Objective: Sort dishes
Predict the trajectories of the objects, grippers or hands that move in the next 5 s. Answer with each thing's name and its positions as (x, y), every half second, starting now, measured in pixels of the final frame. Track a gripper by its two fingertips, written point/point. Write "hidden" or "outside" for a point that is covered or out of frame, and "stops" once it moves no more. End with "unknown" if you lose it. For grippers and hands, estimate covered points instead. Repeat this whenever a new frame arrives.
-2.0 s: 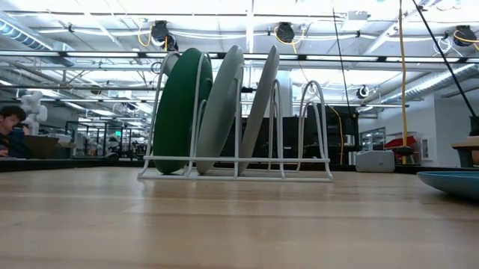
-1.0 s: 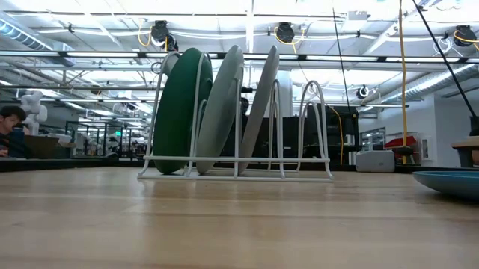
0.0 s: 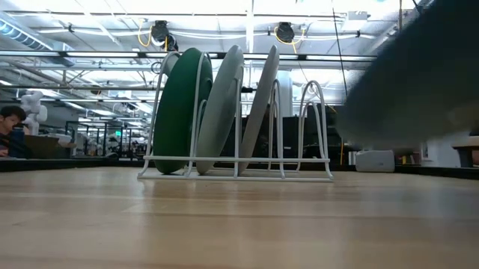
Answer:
blue plate: (423, 75) (347, 4) (329, 4) (331, 5) (344, 9) (349, 9) hidden (343, 2) (306, 6) (294, 22) (299, 43)

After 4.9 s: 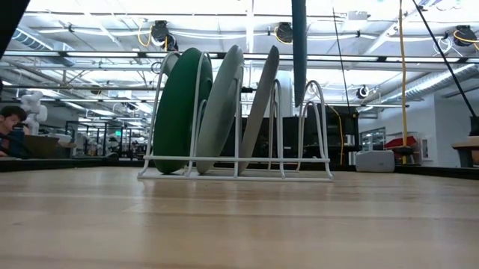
blue plate: (299, 41) (299, 56) (302, 59) (311, 78) (314, 106) stops
white wire dish rack: (236, 131) (236, 131) (236, 131) (244, 131) (250, 132) stops
dark green plate: (182, 111) (182, 111) (183, 111) (191, 112) (196, 112) stops
pale green plate: (220, 110) (220, 110) (221, 110) (229, 110) (234, 110) stops
gray plate: (258, 110) (258, 110) (259, 110) (267, 110) (272, 109) stops
robot's left gripper: outside (305, 8)/(307, 7) (309, 9)/(313, 8) (323, 7)/(334, 1) (316, 9)/outside outside outside outside outside outside outside
robot's right gripper: outside outside outside outside outside outside outside outside outside outside (408, 13)/(408, 13)

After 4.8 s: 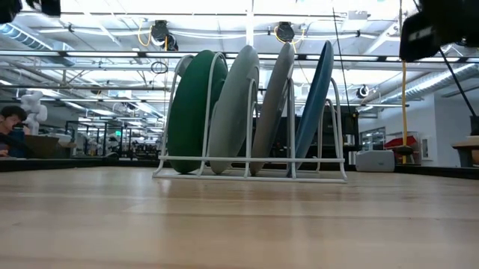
robot's left gripper: outside (82, 2)/(82, 2) (68, 11)/(68, 11) (50, 18)/(50, 18) (40, 15)/(40, 15) (81, 29)/(81, 29) (113, 50)/(113, 50) (117, 59)/(117, 59) (121, 68)/(121, 68) stops
robot's right gripper: outside (399, 21)/(399, 21) (396, 36)/(396, 36) (409, 38)/(409, 38) (404, 42)/(404, 42) (406, 38)/(406, 38) (407, 37)/(407, 37) (407, 42)/(407, 42) (395, 53)/(395, 53) stops

